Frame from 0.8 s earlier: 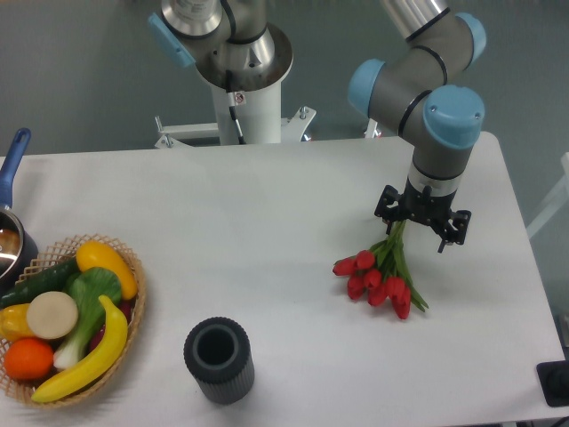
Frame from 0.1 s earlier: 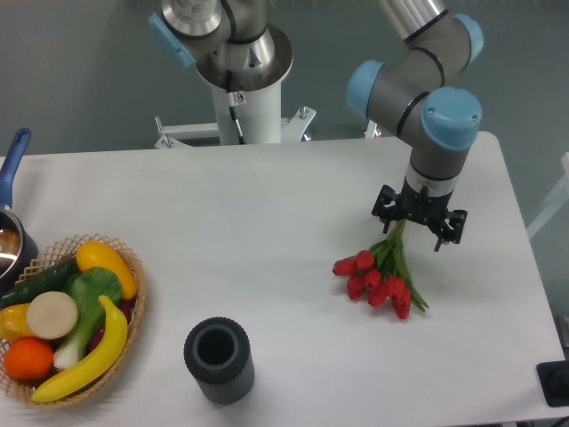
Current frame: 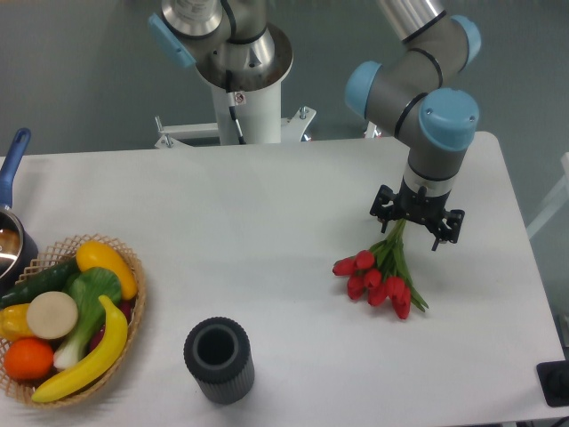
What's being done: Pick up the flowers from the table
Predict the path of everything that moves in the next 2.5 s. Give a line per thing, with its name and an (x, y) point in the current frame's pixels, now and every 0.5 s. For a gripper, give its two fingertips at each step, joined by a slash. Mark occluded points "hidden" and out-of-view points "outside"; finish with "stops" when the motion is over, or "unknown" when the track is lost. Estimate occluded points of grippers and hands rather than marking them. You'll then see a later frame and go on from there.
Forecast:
red tulip bouquet: (381, 274) (381, 274) (381, 274) (373, 278) (396, 275) (419, 272)
gripper: (434, 246)/(388, 229) (412, 241)/(369, 222) (403, 252)/(362, 232) (389, 264)/(361, 249) (382, 256)/(378, 254) (423, 248)/(422, 247)

